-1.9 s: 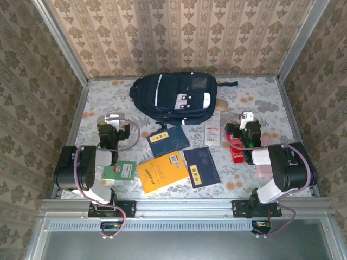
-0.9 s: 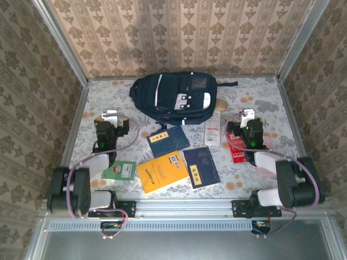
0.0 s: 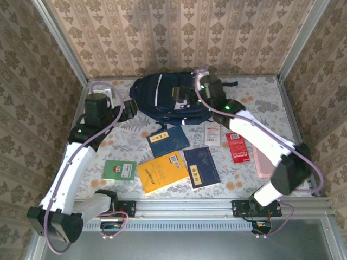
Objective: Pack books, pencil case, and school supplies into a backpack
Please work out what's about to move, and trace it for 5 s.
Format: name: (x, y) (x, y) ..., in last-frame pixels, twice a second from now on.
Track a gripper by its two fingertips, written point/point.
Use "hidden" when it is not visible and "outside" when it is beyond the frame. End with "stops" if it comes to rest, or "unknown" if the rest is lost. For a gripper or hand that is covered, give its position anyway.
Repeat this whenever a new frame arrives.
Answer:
navy backpack: (174, 98) (174, 98) (174, 98) (174, 98) (179, 93) (188, 84) (183, 100) (178, 117) (177, 123) stops
left gripper: (100, 103)/(133, 101) (105, 103)/(136, 104) (110, 104)/(138, 106) (111, 104)/(138, 107) (111, 105)/(137, 108) (109, 107)/(136, 109) (102, 112)/(129, 113) (95, 116)/(123, 117) (99, 117)/(125, 119) (110, 117)/(130, 122) (134, 116)/(143, 126)
right gripper: (175, 92)/(198, 86) (164, 94)/(181, 86) (154, 96)/(163, 87) (155, 96)/(160, 90) (166, 84)/(169, 80) (184, 69)/(186, 65) (170, 90)/(173, 86) (156, 111)/(159, 107) (162, 123)/(165, 116) (178, 130)/(181, 119) (173, 122)/(177, 112)

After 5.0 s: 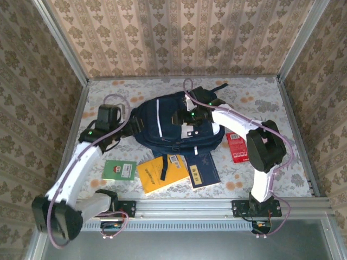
left gripper: (133, 117)/(142, 127) (147, 107)/(151, 115) (150, 112)/(152, 119) (149, 113)/(151, 119) (147, 112)/(150, 119) (145, 112)/(149, 122) (147, 127)/(152, 137) (153, 140)/(159, 147) (154, 145)/(161, 152) (154, 146)/(161, 153) (158, 147)/(163, 151)
right gripper: (173, 122)/(177, 112) (170, 116)/(174, 108) (166, 118)/(171, 108) (169, 120)/(173, 111) (171, 120)/(174, 113) (172, 113)/(174, 110) (177, 106)/(179, 103) (181, 103)/(183, 100) stops

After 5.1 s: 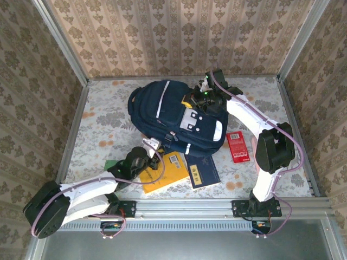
navy backpack: (178, 118) (178, 119) (177, 118) (177, 119) (181, 121) (184, 122) (188, 124) (192, 122) (193, 121) stops
left gripper: (159, 147)/(163, 151) (162, 145)/(164, 148) (159, 144)/(162, 147) (148, 144)/(151, 146) (157, 143)/(159, 146) (165, 143)/(168, 146) (174, 142)/(176, 145) (178, 142)/(180, 146) (179, 142)/(181, 145) (182, 140)/(183, 143) (181, 140)/(183, 143)
right gripper: (182, 103)/(184, 100) (182, 103)/(184, 100) (182, 103)/(184, 100) (181, 106)/(183, 102) (188, 113)/(190, 106) (195, 120)/(197, 110) (202, 127)/(204, 114) (202, 148)/(196, 135) (203, 150)/(198, 136) (206, 147)/(203, 136) (208, 143)/(205, 135)

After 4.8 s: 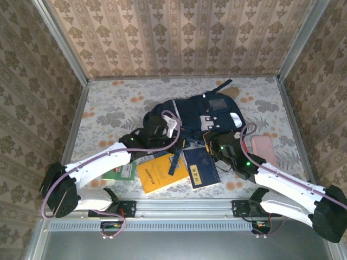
navy backpack: (194, 120) (197, 118) (198, 116) (196, 115) (192, 114) (196, 115) (198, 115) (200, 115) (199, 116) (192, 116) (186, 116)
tan oblong case: (227, 95) (226, 92) (225, 90) (223, 89) (222, 90) (224, 89) (225, 87) (226, 87) (229, 88) stops
left gripper: (183, 140)/(184, 144) (179, 140)/(180, 143) (170, 139)/(172, 143) (163, 139)/(165, 142) (172, 140)/(173, 144) (184, 141)/(185, 144) (187, 142)/(188, 145) (183, 141)/(184, 144) (173, 137)/(174, 140) (166, 136)/(167, 139) (168, 138)/(170, 142)
right gripper: (206, 145)/(204, 135) (210, 141)/(208, 134) (213, 139)/(211, 134) (216, 134)/(212, 126) (220, 132)/(212, 119) (210, 142)/(203, 129) (200, 142)/(196, 134) (199, 139)/(196, 135) (200, 137)/(198, 135) (200, 127)/(198, 125) (198, 126)/(195, 122)

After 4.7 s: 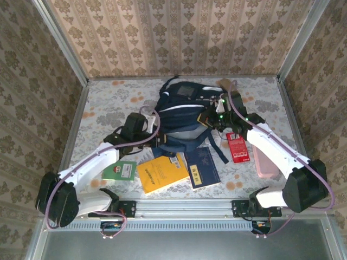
navy backpack: (189, 116) (184, 117) (179, 117) (177, 117) (177, 117) (178, 116) (180, 115) stops
left gripper: (165, 136)/(166, 140) (171, 139)/(172, 143) (177, 142)/(178, 146) (179, 143)/(180, 147) (177, 143)/(178, 146) (171, 140)/(172, 143) (167, 138)/(168, 141) (171, 141)/(172, 144) (175, 143)/(176, 146) (178, 143)/(179, 146) (177, 140)/(178, 143)
right gripper: (199, 121)/(198, 119) (197, 129)/(194, 124) (194, 137)/(189, 129) (191, 139)/(186, 132) (187, 139)/(184, 134) (187, 136)/(185, 133) (197, 132)/(195, 130) (203, 134)/(198, 128) (203, 137)/(197, 129) (196, 142)/(192, 134) (195, 140)/(192, 135)

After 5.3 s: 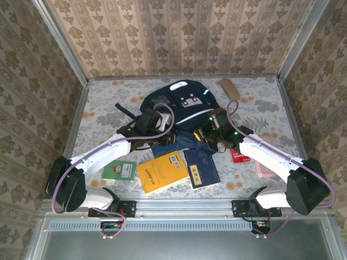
navy backpack: (181, 113) (181, 112) (172, 110) (163, 109) (155, 107) (154, 107) stops
white flat stationery pack: (216, 128) (216, 128) (217, 128) (217, 128) (217, 128) (217, 128) (217, 128) (213, 129) (206, 131) (199, 131) (193, 126)
dark navy book with yellow label: (202, 167) (202, 167) (202, 167) (202, 167) (202, 167) (202, 167) (202, 167) (202, 167) (201, 172) (201, 175) (201, 175)
left gripper: (174, 136)/(175, 139) (160, 130)/(162, 133) (153, 128)/(154, 131) (145, 126)/(146, 130) (137, 124)/(138, 128) (135, 120)/(138, 127) (139, 116)/(144, 126) (146, 119)/(150, 130) (159, 125)/(161, 135) (169, 125)/(170, 135) (173, 116)/(175, 124)
right gripper: (197, 137)/(195, 133) (198, 135)/(196, 131) (196, 132)/(195, 125) (195, 128)/(194, 119) (193, 124)/(194, 113) (210, 121)/(213, 111) (212, 118)/(216, 109) (211, 120)/(214, 114) (209, 123)/(211, 119) (204, 122)/(206, 119) (198, 116)/(199, 113)

